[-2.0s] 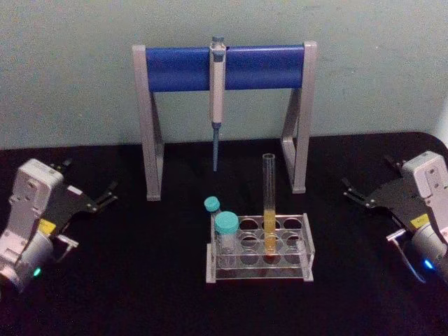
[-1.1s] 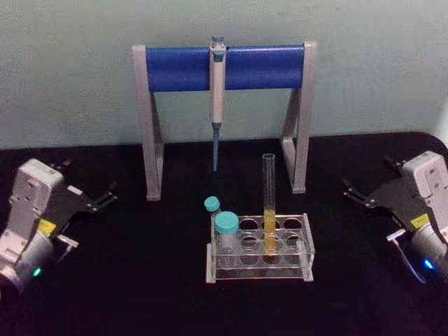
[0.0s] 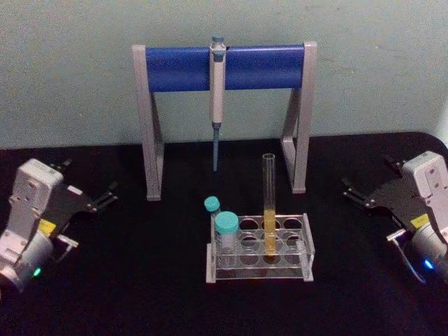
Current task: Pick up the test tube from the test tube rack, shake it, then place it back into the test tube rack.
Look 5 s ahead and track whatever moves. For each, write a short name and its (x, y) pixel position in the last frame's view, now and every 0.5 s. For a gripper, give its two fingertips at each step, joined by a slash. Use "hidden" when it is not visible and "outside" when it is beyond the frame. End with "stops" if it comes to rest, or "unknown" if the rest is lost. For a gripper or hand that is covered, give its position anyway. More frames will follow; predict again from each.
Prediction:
robot's right gripper: (347, 179)/(388, 157) (347, 179)/(388, 157) (348, 179)/(388, 157) (342, 188)/(382, 164) (317, 203)/(354, 178) (285, 211)/(315, 183) (261, 202)/(289, 177) (254, 193)/(281, 171) (252, 191)/(278, 170) stops

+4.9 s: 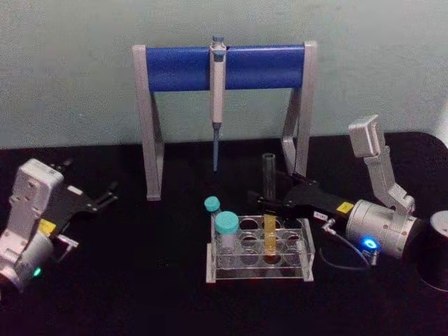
glass test tube with yellow liquid: (270, 205) (270, 205) (272, 204) (273, 202) (273, 200) (277, 188) (281, 169) (285, 160) (305, 166) (280, 172) (269, 172)
robot's right gripper: (251, 193)/(278, 172) (256, 188)/(272, 176) (262, 185)/(268, 180) (262, 184)/(268, 179) (263, 186)/(269, 180) (266, 173)/(272, 166) (271, 151)/(278, 144) (275, 143)/(282, 136) (294, 149)/(302, 143) (271, 166)/(278, 158) (251, 149)/(258, 142)

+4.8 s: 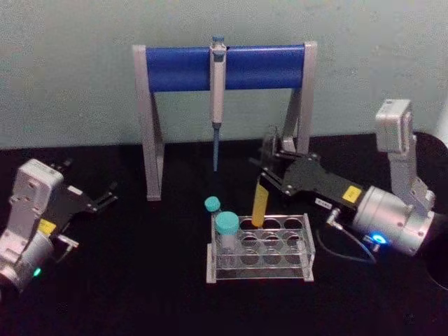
glass test tube with yellow liquid: (265, 176) (275, 166) (285, 157) (297, 161) (291, 179) (270, 178) (267, 158) (284, 149) (299, 155) (306, 166) (288, 185)
robot's right gripper: (254, 159)/(261, 151) (262, 136)/(270, 129) (277, 133)/(284, 127) (288, 141)/(296, 135) (287, 164)/(295, 157) (258, 165)/(265, 157) (252, 141)/(260, 135) (278, 130)/(286, 124) (286, 132)/(294, 126) (301, 149)/(309, 143) (276, 170)/(283, 163)

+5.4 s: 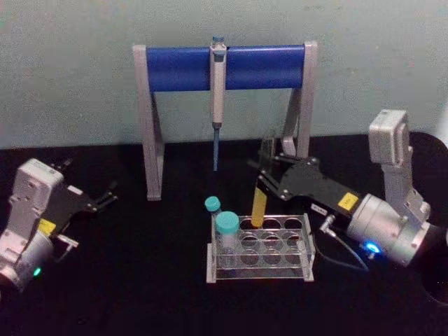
glass test tube with yellow liquid: (264, 178) (275, 167) (284, 158) (284, 157) (284, 156) (284, 165) (282, 176) (280, 183) (278, 191) (277, 199) (275, 204)
robot's right gripper: (253, 162)/(261, 155) (265, 142)/(273, 135) (274, 141)/(282, 135) (274, 140)/(282, 133) (274, 138)/(282, 132) (276, 146)/(283, 139) (273, 159)/(281, 152) (270, 163)/(278, 157) (268, 173)/(276, 167) (268, 181)/(275, 175) (266, 188)/(273, 182)

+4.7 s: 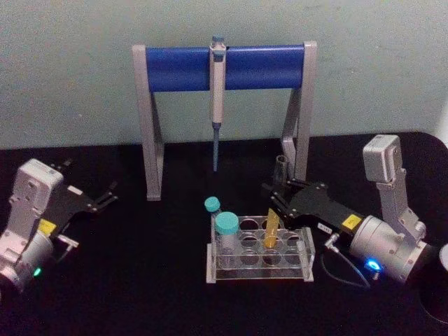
glass test tube with yellow liquid: (276, 201) (275, 206) (274, 209) (273, 209) (270, 208) (269, 207) stops
robot's right gripper: (267, 184)/(274, 178) (265, 190)/(272, 184) (265, 193)/(272, 187) (265, 193)/(272, 187) (258, 198)/(277, 181) (253, 203)/(283, 177) (268, 207)/(298, 180) (327, 192)/(366, 174) (324, 213)/(363, 198) (316, 223)/(354, 207) (316, 222)/(354, 207)

